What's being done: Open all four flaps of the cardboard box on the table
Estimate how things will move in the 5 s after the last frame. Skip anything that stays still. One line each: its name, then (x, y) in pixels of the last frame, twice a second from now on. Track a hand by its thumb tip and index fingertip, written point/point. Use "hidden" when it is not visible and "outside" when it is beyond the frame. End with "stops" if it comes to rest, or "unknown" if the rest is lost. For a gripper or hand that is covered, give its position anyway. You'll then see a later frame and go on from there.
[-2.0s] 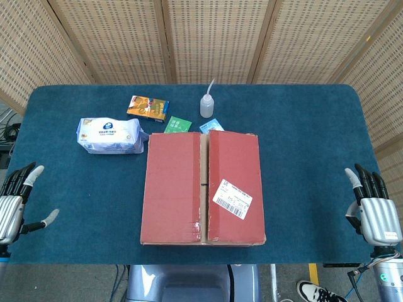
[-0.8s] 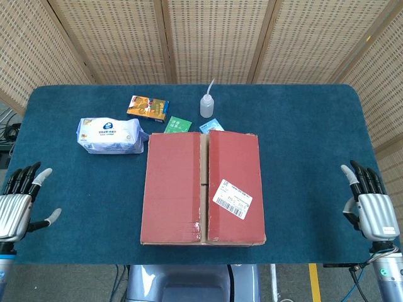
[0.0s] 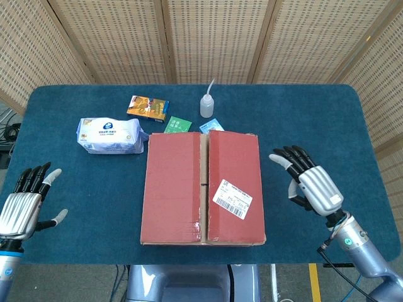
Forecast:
red cardboard box: (203, 189) (203, 189) (203, 189) (203, 189) (204, 189) (204, 188) (203, 189) (208, 187) (218, 186) (206, 189) (210, 190)
left robot hand: (67, 211)/(60, 170) (71, 209)/(67, 170) (72, 208)/(69, 169) (71, 208)/(67, 170) (71, 208)/(68, 170) (73, 209)/(70, 170) (72, 208)/(70, 169) (74, 209)/(72, 170) (72, 207)/(71, 169) (84, 206)/(88, 166) (119, 196)/(137, 165)
right robot hand: (294, 181)/(270, 156) (246, 187)/(220, 176) (222, 192)/(198, 184) (219, 191)/(197, 184) (222, 189)/(202, 182) (234, 186)/(215, 177) (259, 178)/(239, 167) (280, 170)/(258, 157) (297, 165)/(277, 152) (311, 165)/(292, 153) (322, 171)/(307, 138)

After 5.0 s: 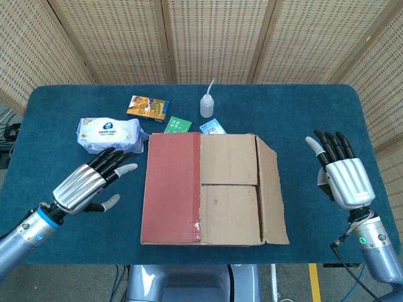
red cardboard box: (210, 190) (211, 190) (211, 190) (211, 190) (211, 190) (210, 189) (208, 190) (207, 190) (197, 189) stops
left robot hand: (119, 196)/(137, 165) (153, 198)/(181, 182) (188, 201)/(208, 195) (195, 200)/(212, 197) (189, 196)/(204, 192) (178, 194)/(194, 190) (157, 187)/(175, 181) (122, 182)/(142, 175) (95, 181)/(111, 172) (102, 185)/(114, 165) (132, 187)/(148, 145)
right robot hand: (322, 171)/(307, 138) (330, 178)/(318, 146) (333, 180)/(321, 148) (339, 183)/(328, 150) (340, 188)/(332, 157) (345, 194)/(339, 163) (346, 193)/(339, 162) (344, 192)/(337, 162) (342, 191)/(334, 161) stops

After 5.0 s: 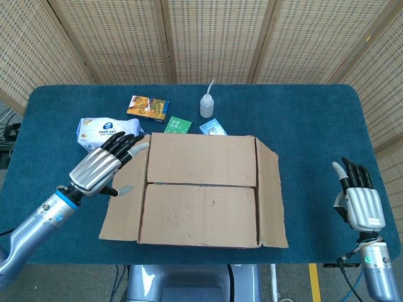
red cardboard box: (196, 191) (196, 191) (196, 191) (196, 191) (196, 191) (197, 185) (198, 177) (198, 183) stops
left robot hand: (132, 187)/(148, 145) (157, 190)/(176, 150) (166, 185)/(180, 146) (163, 181)/(179, 136) (154, 159)/(166, 111) (156, 126)/(164, 79) (164, 114)/(173, 71) (168, 118)/(178, 83) (167, 147)/(173, 131) (167, 176)/(169, 168) (170, 188)/(171, 180)
right robot hand: (341, 193)/(334, 163) (341, 193)/(333, 164) (346, 194)/(339, 164) (348, 194)/(341, 164) (348, 194)/(340, 164) (349, 194)/(342, 164) (353, 196)/(346, 166) (351, 196)/(344, 166) stops

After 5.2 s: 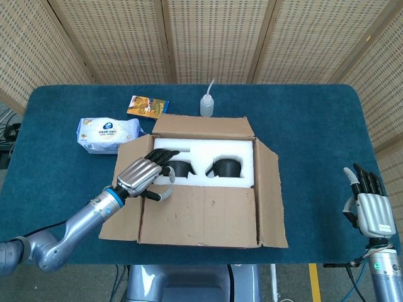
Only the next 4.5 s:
red cardboard box: (198, 186) (198, 186) (198, 186) (198, 186) (198, 186) (198, 189) (198, 199) stops
left robot hand: (171, 189)/(173, 181) (174, 194)/(175, 184) (176, 197)/(177, 185) (173, 202)/(177, 190) (162, 216)/(169, 207) (148, 242)/(160, 239) (144, 264)/(156, 261) (141, 250)/(152, 242) (111, 212)/(120, 193) (71, 204)/(72, 184)

